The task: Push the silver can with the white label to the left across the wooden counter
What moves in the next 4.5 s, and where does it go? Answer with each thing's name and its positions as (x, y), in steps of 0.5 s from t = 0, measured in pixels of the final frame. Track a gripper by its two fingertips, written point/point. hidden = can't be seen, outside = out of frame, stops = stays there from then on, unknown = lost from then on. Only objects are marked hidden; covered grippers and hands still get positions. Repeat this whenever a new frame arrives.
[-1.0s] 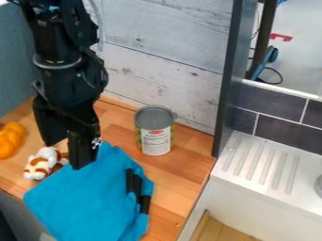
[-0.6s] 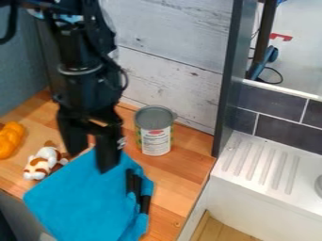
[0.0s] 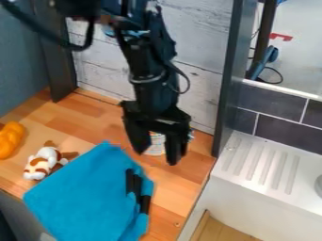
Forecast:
silver can with white label: (154, 130) (154, 130) (152, 129) (144, 128) (115, 124) (99, 116) stops
black robot gripper: (141, 152)/(172, 163) (173, 147)/(202, 156) (173, 141)/(202, 150) (165, 136)/(195, 146) (128, 135)/(157, 150) (109, 132)/(138, 142) (105, 136)/(136, 146) (78, 118)/(111, 125) (49, 127)/(82, 144) (48, 127)/(82, 144)

